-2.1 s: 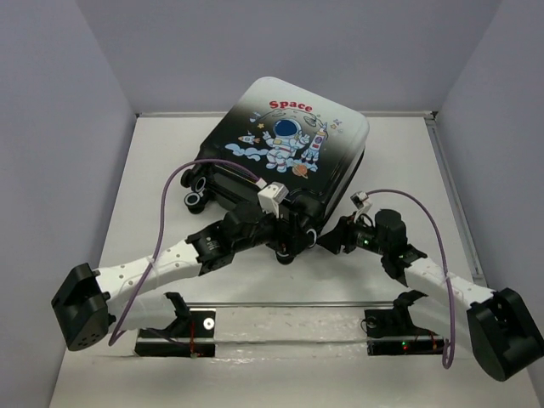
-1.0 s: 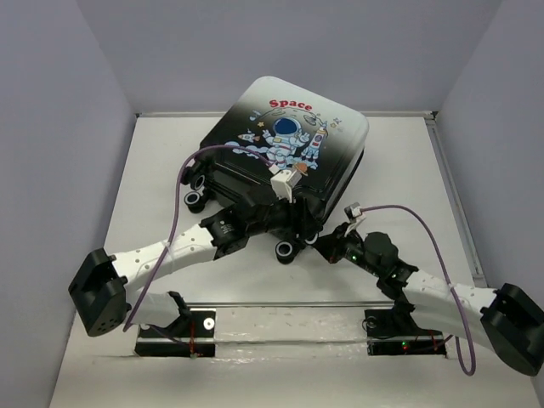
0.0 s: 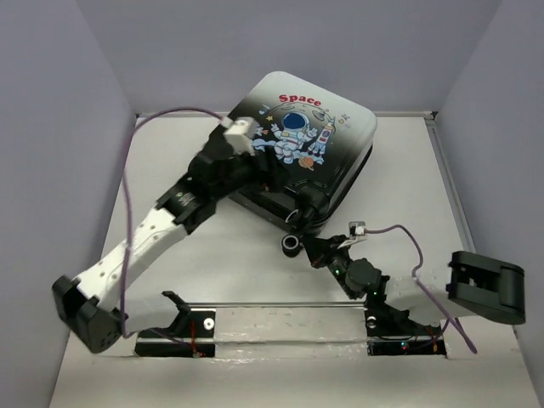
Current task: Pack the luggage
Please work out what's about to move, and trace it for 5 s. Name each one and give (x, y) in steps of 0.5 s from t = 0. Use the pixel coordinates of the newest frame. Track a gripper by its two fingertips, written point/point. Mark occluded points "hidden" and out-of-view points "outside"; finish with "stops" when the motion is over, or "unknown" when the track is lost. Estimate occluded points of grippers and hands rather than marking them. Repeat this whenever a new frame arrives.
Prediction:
black and white space-print suitcase: (292, 155) (292, 161) (292, 161) (293, 159) (292, 152) (284, 143) (293, 145) stops
robot's left gripper: (268, 172)/(293, 175) (183, 187)/(213, 183) (183, 175)/(212, 175) (198, 168)/(210, 170) (206, 170)/(222, 172) (217, 184)/(232, 185) (234, 192)/(247, 191) (239, 195)/(252, 193) stops
robot's right gripper: (300, 237)/(300, 237) (299, 253)/(317, 246) (301, 259)/(321, 250) (325, 235)/(329, 235) (342, 208)/(343, 208) (347, 178)/(351, 179) (342, 220)/(346, 220) (340, 203)/(352, 203) (341, 194)/(352, 193) (337, 200)/(338, 200) (326, 209)/(326, 209)

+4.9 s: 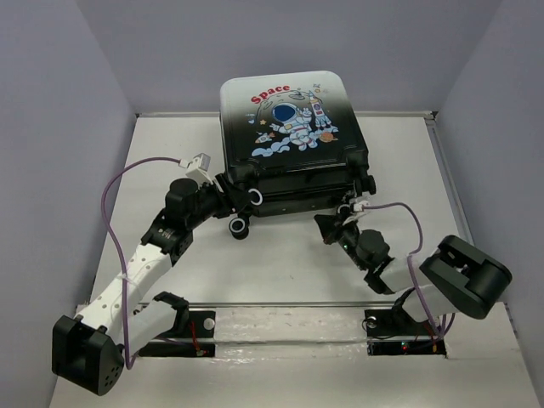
robot's left gripper: (241, 198)/(252, 195) (239, 198)/(251, 195) (239, 200)/(250, 197) (239, 201)/(250, 197) (250, 201)/(259, 196) (244, 196)/(253, 189) (255, 204)/(264, 197) (255, 203)/(265, 197) (239, 198)/(252, 194) (229, 235)/(240, 233) (247, 221)/(260, 224)
robot's right gripper: (316, 213)/(316, 213) (350, 196)/(362, 197) (334, 198)/(342, 196) (331, 199)/(333, 198) (248, 224)/(251, 222) (227, 224)/(231, 221) (246, 242)/(268, 228) (239, 213)/(263, 200) (245, 207)/(261, 199) (248, 208)/(264, 200) (253, 209)/(269, 201)

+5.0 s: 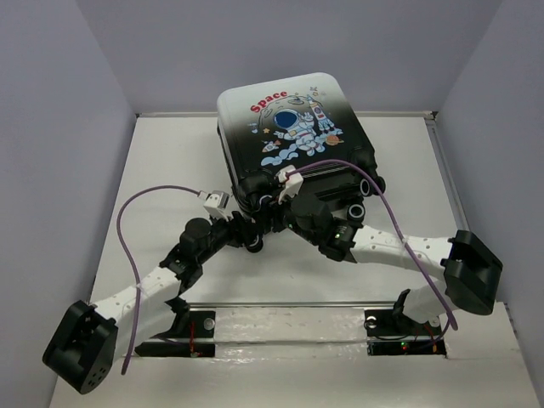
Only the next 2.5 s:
robot's left gripper: (247, 221)/(260, 224) (258, 217)/(259, 217) (247, 215)/(247, 215) (220, 196)/(220, 196) (177, 190)/(196, 179) (162, 185)/(186, 180)
robot's right gripper: (253, 209)/(269, 201) (254, 209)/(269, 201) (262, 212)/(278, 204) (282, 211)/(285, 209) (272, 222)/(273, 222) (276, 222)/(299, 204)

